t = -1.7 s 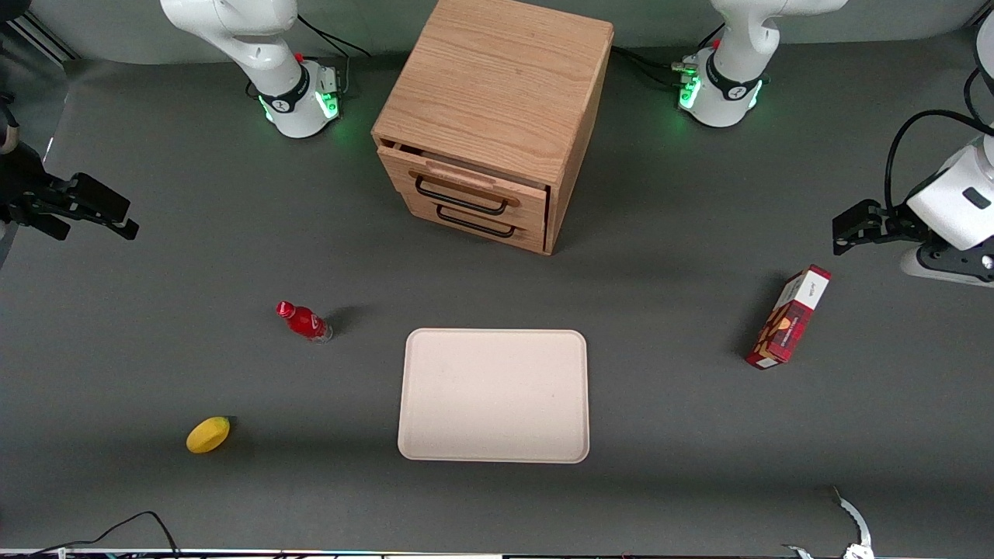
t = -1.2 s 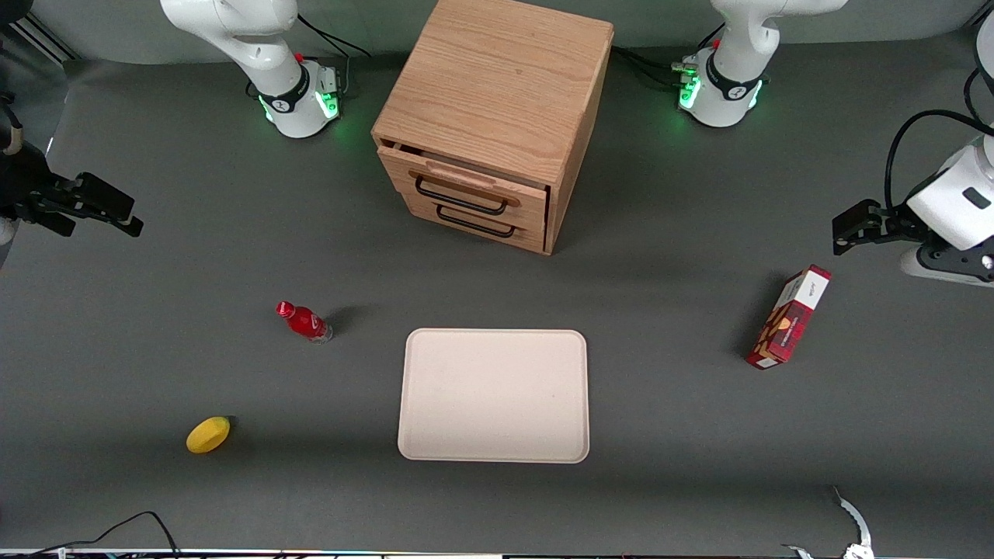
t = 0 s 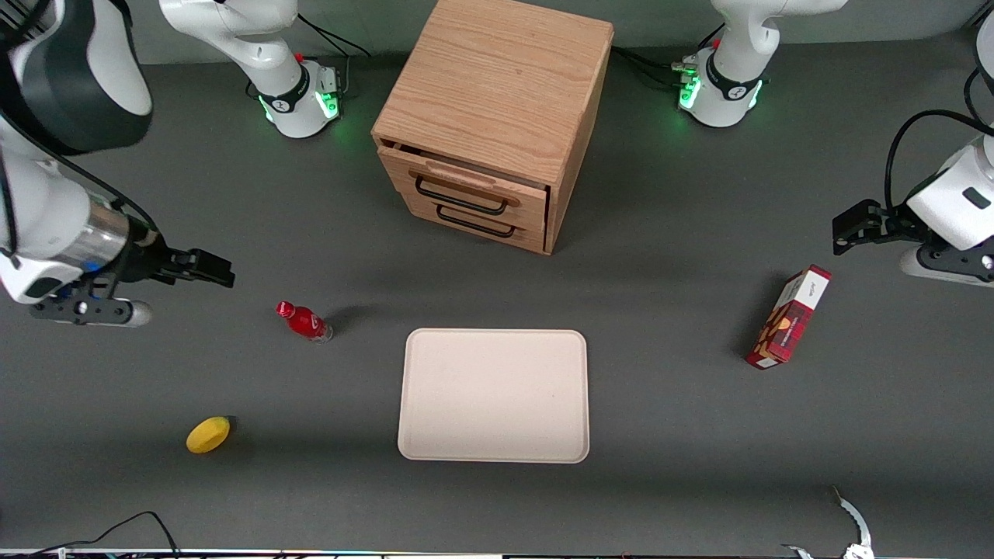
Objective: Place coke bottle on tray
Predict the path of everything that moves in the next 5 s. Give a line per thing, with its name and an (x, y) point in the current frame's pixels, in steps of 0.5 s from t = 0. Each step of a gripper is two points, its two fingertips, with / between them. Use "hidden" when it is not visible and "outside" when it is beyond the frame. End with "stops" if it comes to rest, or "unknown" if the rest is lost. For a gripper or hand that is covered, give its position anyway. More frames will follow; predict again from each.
red coke bottle: (306, 321) (306, 321) (306, 321) (306, 321) (306, 321) (305, 322) (302, 324) (290, 318) (260, 300) (230, 283) (299, 297)
gripper: (179, 280)/(232, 283) (226, 295)/(275, 297) (248, 295)/(295, 295) (256, 300)/(301, 300) (263, 307)/(305, 307) (275, 311)/(299, 311) (280, 312)/(294, 312) (270, 312)/(286, 313) (223, 294)/(241, 294) (189, 265)/(209, 266) (260, 278)/(280, 276)

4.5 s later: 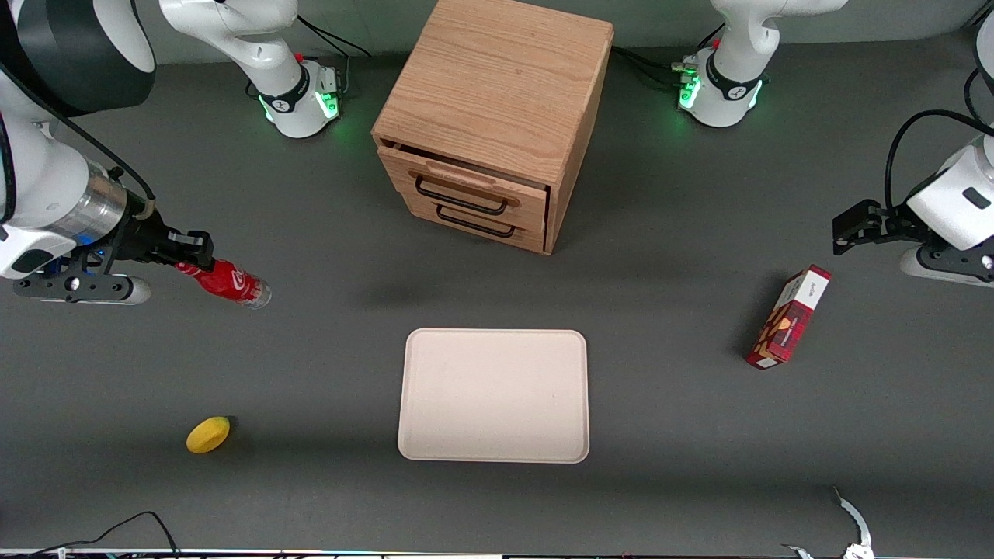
red coke bottle: (227, 281) (306, 299) (373, 347) (395, 377) (414, 401) (424, 409) (428, 413) stops
gripper: (190, 265)/(210, 266) (270, 281)/(290, 279) (348, 334)/(367, 331) (384, 368)/(402, 365) (392, 390)/(410, 388) (408, 397)/(424, 395) (411, 398)/(427, 396) (396, 401)/(440, 394) (394, 401)/(442, 393) (380, 392)/(431, 386) (285, 353)/(342, 353)

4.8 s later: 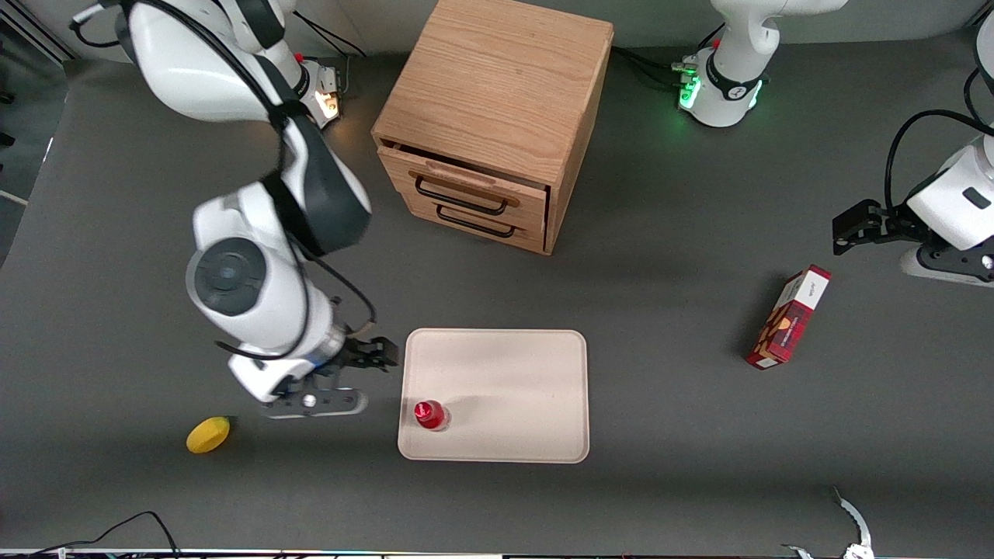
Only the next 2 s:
gripper: (334, 371)/(389, 368) (234, 333)/(292, 332) (142, 292)/(203, 293) (68, 269)/(132, 270) (23, 245)/(89, 248)

